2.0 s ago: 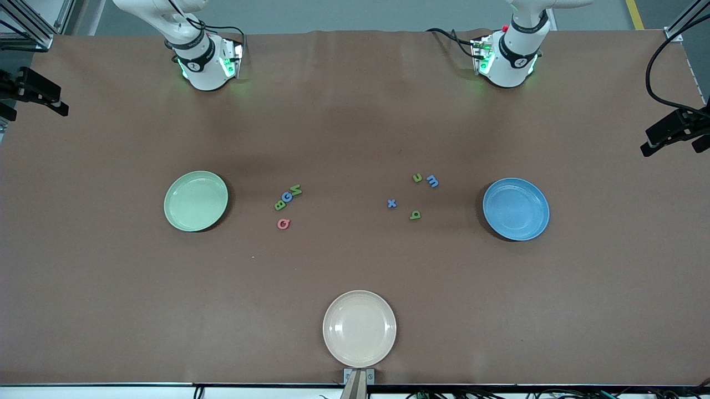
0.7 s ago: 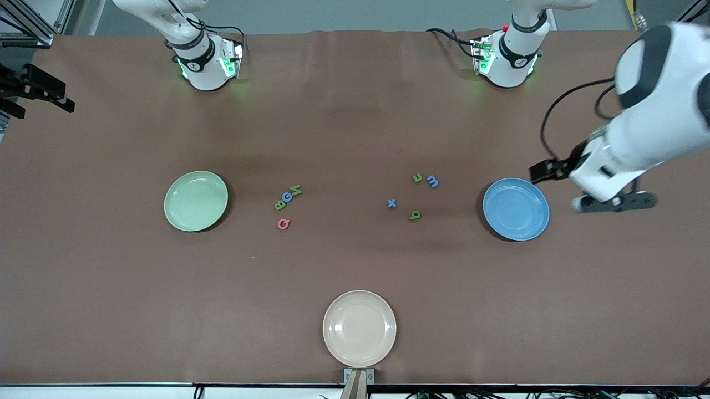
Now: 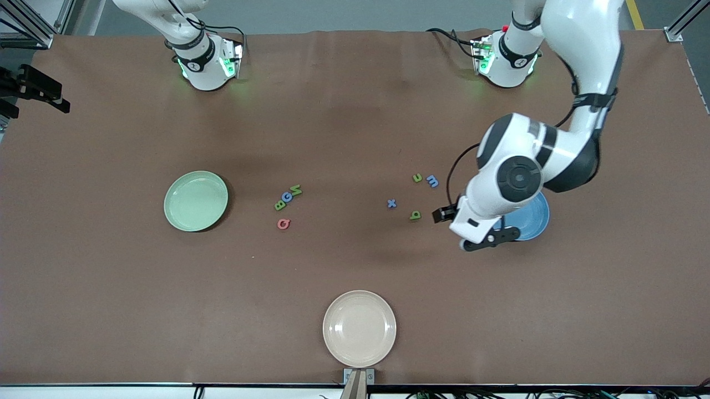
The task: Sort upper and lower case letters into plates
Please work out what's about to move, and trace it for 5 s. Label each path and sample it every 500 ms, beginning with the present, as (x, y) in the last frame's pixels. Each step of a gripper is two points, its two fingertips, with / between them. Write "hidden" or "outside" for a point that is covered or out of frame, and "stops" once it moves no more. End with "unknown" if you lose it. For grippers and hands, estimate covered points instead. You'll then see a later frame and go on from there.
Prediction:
robot's left gripper: (441, 219)/(474, 210) (416, 223)/(444, 213) (407, 222)/(433, 212) (406, 223)/(432, 214) (405, 221)/(428, 213) (407, 220)/(425, 214) (409, 220)/(422, 216) (411, 219)/(421, 216) (432, 214)/(444, 211) (483, 203)/(495, 201) (516, 197)/(528, 197)
robot's right gripper: (20, 114)/(68, 109) (52, 153)/(94, 148) (101, 185)/(140, 186) (195, 212)/(227, 223) (227, 216)/(254, 228) (246, 222)/(272, 234) (261, 228)/(283, 239) (270, 226)/(289, 236) (276, 223)/(294, 232) (279, 223)/(292, 229) (278, 220)/(287, 225)

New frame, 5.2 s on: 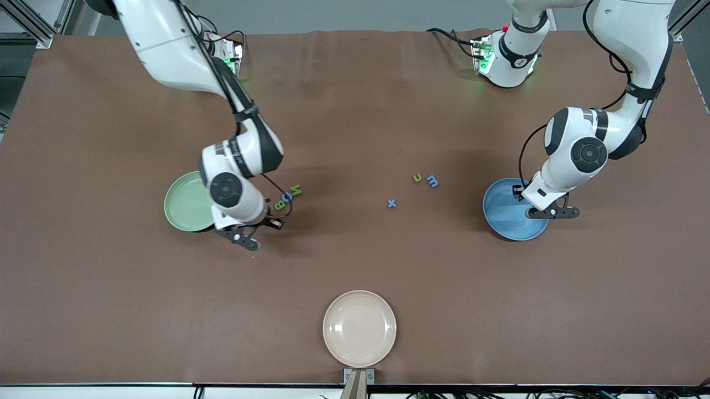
robot's left gripper: (521, 198)/(532, 198) (517, 197)/(528, 197) (512, 200)/(532, 200) (479, 193)/(509, 188) (438, 189)/(464, 176) (421, 188)/(443, 173) (423, 186)/(439, 174) (425, 186)/(435, 178) (426, 185)/(433, 180) (451, 195)/(458, 190) (507, 198)/(516, 195)
robot's right gripper: (264, 219)/(274, 224) (203, 210)/(213, 212) (199, 190)/(209, 192) (193, 188)/(205, 190) (188, 188)/(213, 198) (240, 185)/(262, 201) (261, 197)/(279, 211) (272, 199)/(289, 212) (280, 205)/(286, 210) (264, 202)/(270, 206) (190, 201)/(198, 203)

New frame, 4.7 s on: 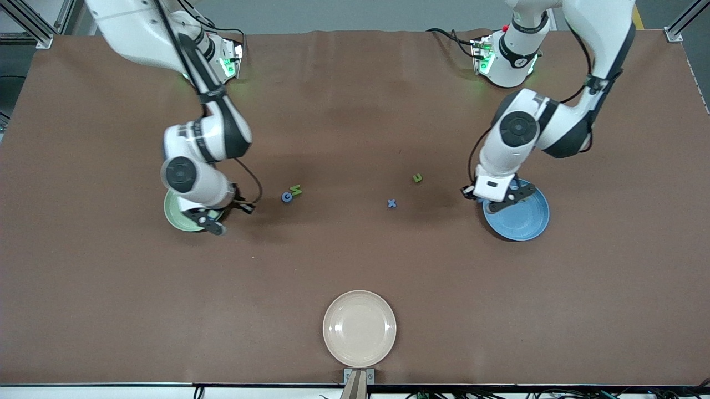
robot's left gripper: (474, 197)/(482, 193) (522, 199)/(530, 198) (528, 207)/(536, 209) (527, 212)/(535, 214) (523, 214)/(545, 219) (467, 195)/(498, 190) (417, 187)/(442, 174) (410, 186)/(433, 172) (410, 185)/(430, 172) (412, 183)/(428, 173) (411, 181)/(423, 173)
robot's right gripper: (239, 202)/(246, 206) (176, 198)/(184, 200) (172, 200)/(180, 202) (176, 200)/(183, 202) (171, 195)/(195, 202) (229, 191)/(253, 204) (271, 189)/(293, 205) (282, 191)/(298, 203) (285, 195)/(293, 200) (256, 201)/(264, 206) (206, 204)/(215, 208)

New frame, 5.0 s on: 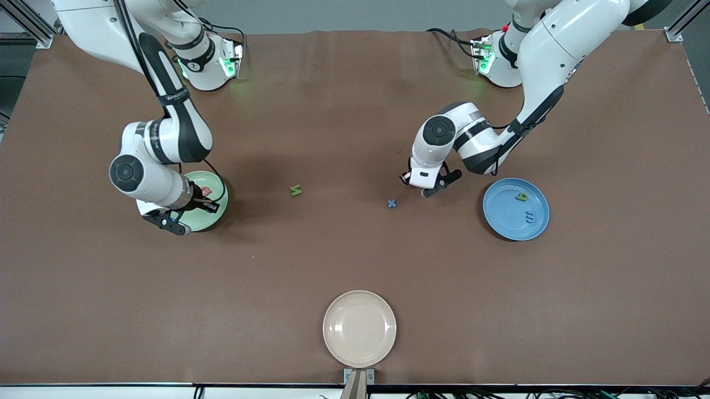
robot's left gripper: (411, 181)/(423, 173) (412, 180)/(421, 175) (415, 181)/(422, 178) (448, 197)/(455, 193) (494, 208)/(502, 205) (506, 211)/(514, 209) (510, 213)/(518, 211) (504, 214)/(522, 212) (454, 203)/(484, 201) (409, 199)/(438, 196) (389, 203)/(417, 199)
robot's right gripper: (207, 204)/(216, 208) (201, 204)/(210, 208) (202, 203)/(211, 207) (201, 202)/(213, 206) (202, 197)/(226, 207) (255, 187)/(276, 203) (280, 186)/(296, 205) (292, 182)/(306, 200) (298, 188)/(304, 197) (275, 193)/(281, 199) (205, 202)/(214, 207)

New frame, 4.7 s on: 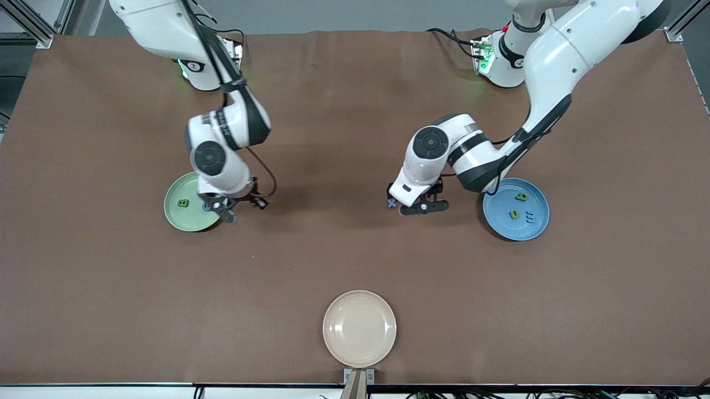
robot's left gripper: (398, 199)/(426, 195) (386, 205)/(413, 201) (383, 204)/(407, 201) (384, 203)/(404, 201) (384, 202)/(401, 200) (386, 202)/(400, 201) (389, 202)/(396, 201) (393, 209)/(401, 207) (442, 214)/(450, 213) (499, 203)/(508, 203) (503, 200)/(511, 200)
robot's right gripper: (250, 196)/(257, 202) (188, 204)/(197, 209) (177, 211)/(185, 215) (181, 212)/(191, 217) (172, 208)/(198, 219) (146, 210)/(177, 214) (77, 210)/(114, 210) (49, 198)/(91, 199) (43, 199)/(86, 199) (47, 189)/(90, 188) (43, 176)/(86, 174)

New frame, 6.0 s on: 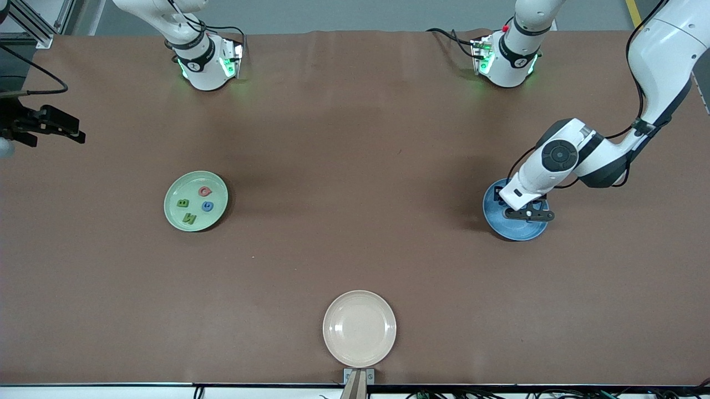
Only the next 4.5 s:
robot's left gripper: (502, 201)/(521, 202) (505, 206)/(537, 207) (505, 205)/(537, 205) (499, 206)/(530, 205) (497, 200)/(529, 200) (498, 201)/(530, 198) (514, 203)/(548, 200) (587, 178)/(624, 174) (632, 151)/(673, 150) (643, 141)/(691, 140)
robot's right gripper: (38, 142)/(83, 139) (34, 129)/(79, 126) (28, 121)/(74, 118) (20, 113)/(67, 112) (14, 118)/(63, 117) (17, 115)/(65, 114) (13, 106)/(61, 106) (13, 103)/(61, 101) stops

